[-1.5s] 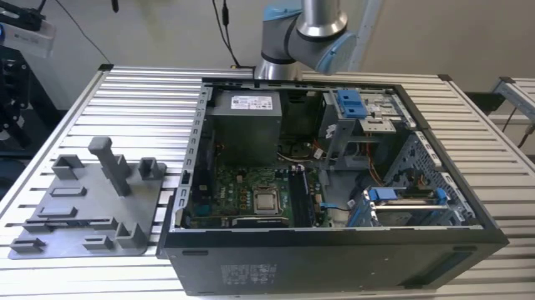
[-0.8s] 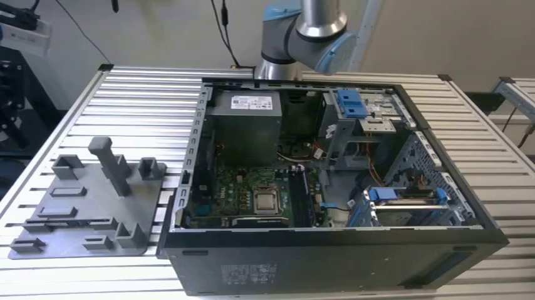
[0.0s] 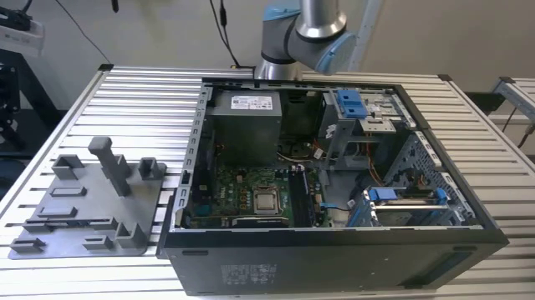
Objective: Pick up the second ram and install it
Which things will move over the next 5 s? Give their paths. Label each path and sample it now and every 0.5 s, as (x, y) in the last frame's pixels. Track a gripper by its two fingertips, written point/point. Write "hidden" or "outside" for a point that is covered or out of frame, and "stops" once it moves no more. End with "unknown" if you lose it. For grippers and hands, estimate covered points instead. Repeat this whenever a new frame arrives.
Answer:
gripper: (17, 149)/(16, 149) (14, 152)/(14, 153) (14, 153)/(14, 153) (14, 152)/(13, 154) (19, 147)/(8, 159) (21, 144)/(5, 162) (21, 144)/(5, 163) (21, 144)/(5, 163) (23, 146)/(7, 165) (26, 151)/(12, 169) (31, 155)/(18, 173)

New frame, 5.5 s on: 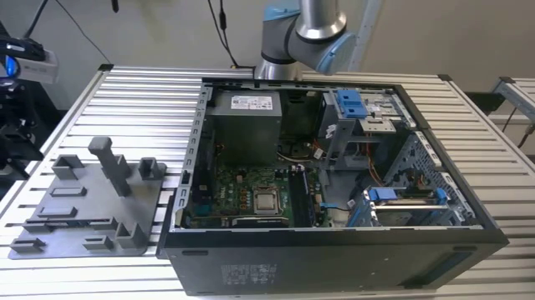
gripper: (34, 159)/(22, 178) (37, 164)/(25, 182) (40, 168)/(28, 186) (43, 172)/(32, 190) (46, 176)/(35, 194) (49, 180)/(39, 198) (52, 183)/(42, 201) (55, 187)/(45, 204) (57, 190)/(48, 208) (60, 193)/(51, 211) (62, 197)/(54, 214)

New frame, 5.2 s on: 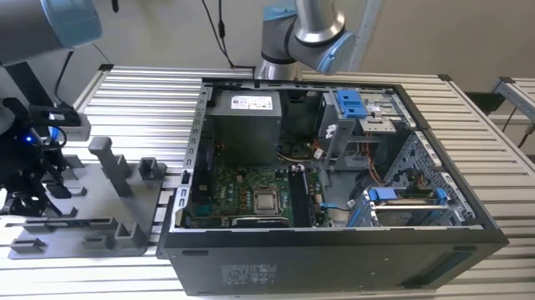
gripper: (63, 198)/(55, 215) (65, 201)/(57, 219) (66, 204)/(59, 221) (68, 207)/(61, 224) (70, 210)/(63, 227) (72, 212)/(65, 229) (73, 214)/(67, 231) (73, 214)/(67, 231) (73, 215)/(67, 230) (71, 220)/(69, 225) (71, 220)/(70, 224)

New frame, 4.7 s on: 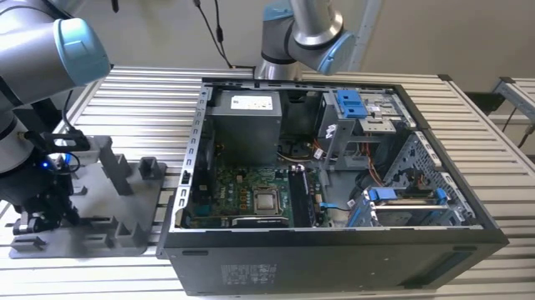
RAM stick: (69, 223) (69, 222) (69, 221) (69, 221) (69, 220) (68, 219) (66, 217) (64, 215) (63, 213) (61, 212) (59, 209)
gripper: (71, 220)/(69, 225) (71, 221)/(70, 223) (71, 221)/(70, 223) (71, 221)/(70, 223) (71, 221)/(70, 223) (69, 219)/(68, 221) (66, 216)/(65, 218) (65, 214)/(64, 216) (64, 213)/(63, 215) (62, 211)/(61, 213) (60, 209)/(59, 211)

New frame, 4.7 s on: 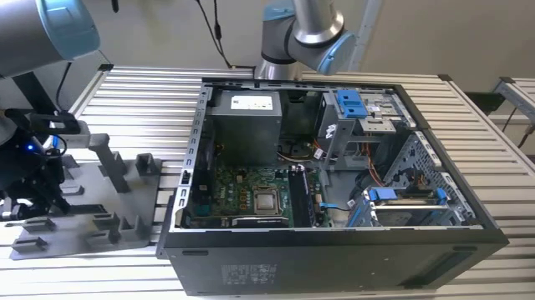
RAM stick: (60, 211) (58, 208) (56, 205) (54, 202) (51, 199) (50, 197) (48, 194) (46, 190) (42, 184) (38, 178) (35, 173)
gripper: (62, 210)/(61, 213) (60, 208)/(59, 210) (57, 206)/(56, 208) (54, 202)/(53, 205) (51, 199)/(50, 201) (50, 197)/(49, 199) (50, 195)/(48, 197) (47, 190)/(45, 193) (41, 184)/(40, 186) (35, 176)/(33, 178) (33, 172)/(31, 175)

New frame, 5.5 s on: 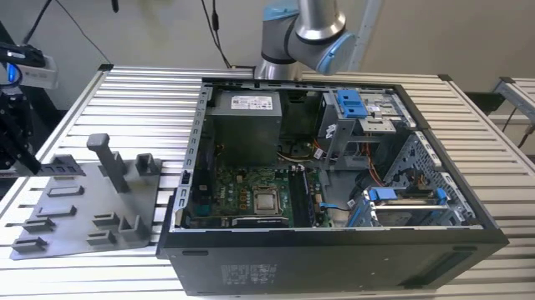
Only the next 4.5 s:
RAM stick: (33, 170) (28, 163) (23, 156) (18, 150) (15, 146) (13, 143) (13, 143) (15, 143) (19, 143) (23, 142)
gripper: (32, 169)/(30, 171) (27, 163)/(25, 165) (21, 156)/(19, 158) (15, 150)/(14, 152) (12, 145)/(10, 148) (9, 143)/(8, 145) (9, 143)/(8, 145) (10, 143)/(8, 145) (16, 143)/(14, 145) (20, 143)/(19, 145)

